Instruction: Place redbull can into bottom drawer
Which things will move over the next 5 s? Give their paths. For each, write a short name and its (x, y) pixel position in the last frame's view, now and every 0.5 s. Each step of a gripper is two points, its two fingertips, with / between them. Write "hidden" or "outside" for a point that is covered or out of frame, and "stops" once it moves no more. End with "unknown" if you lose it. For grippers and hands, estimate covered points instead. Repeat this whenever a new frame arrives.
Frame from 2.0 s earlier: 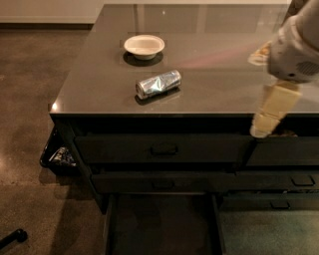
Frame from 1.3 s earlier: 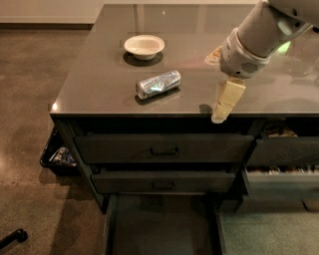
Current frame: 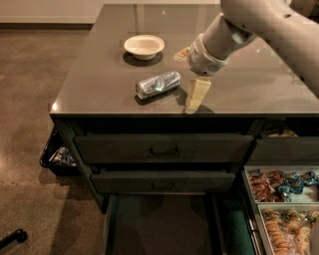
silver Red Bull can: (159, 85) (159, 85) (159, 85) (159, 85) (159, 85) (158, 84) (156, 80) (161, 78) (165, 77) (164, 90) (164, 104)
dark gray drawer: (287, 147) (287, 147) hidden hidden hidden hidden hidden hidden (294, 162) (291, 155) (288, 148)
robot gripper: (175, 58)/(189, 112) (167, 53)/(183, 106) (159, 51)/(178, 103) (151, 51)/(172, 100) (149, 56)/(168, 99) (149, 63)/(165, 96) (152, 70)/(159, 88) (156, 68)/(163, 87) (160, 66)/(166, 87) (160, 79)/(165, 102) (160, 92)/(163, 116)

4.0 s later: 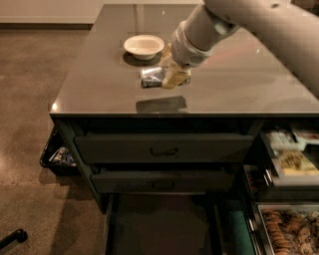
silver Red Bull can: (165, 77) (164, 90) (164, 104) (163, 120) (158, 153) (152, 182) (149, 191) (145, 202) (145, 207) (150, 206) (154, 209)
dark gray drawer: (294, 162) (291, 155) (288, 148) (287, 144) stops
robot gripper: (160, 66)/(166, 87) (160, 79)/(165, 102) (160, 92)/(163, 116) (160, 108)/(162, 133) (157, 141)/(159, 165) (153, 171)/(155, 193) (150, 181)/(150, 202) (147, 193)/(146, 212) (148, 199)/(146, 217) (154, 199)/(151, 216) (158, 202)/(154, 218)

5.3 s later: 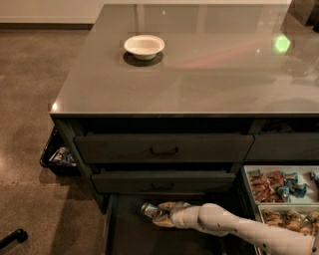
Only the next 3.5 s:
silver Red Bull can: (154, 213) (153, 215) (152, 219) (150, 223) (148, 226) stops
dark drawer with snack trays: (294, 214) (294, 214) (294, 214) (293, 202) (292, 183) stops
robot gripper: (159, 206)/(154, 222) (158, 209)/(153, 224) (156, 213)/(152, 227) (154, 216)/(150, 231) (153, 220)/(148, 235) stops

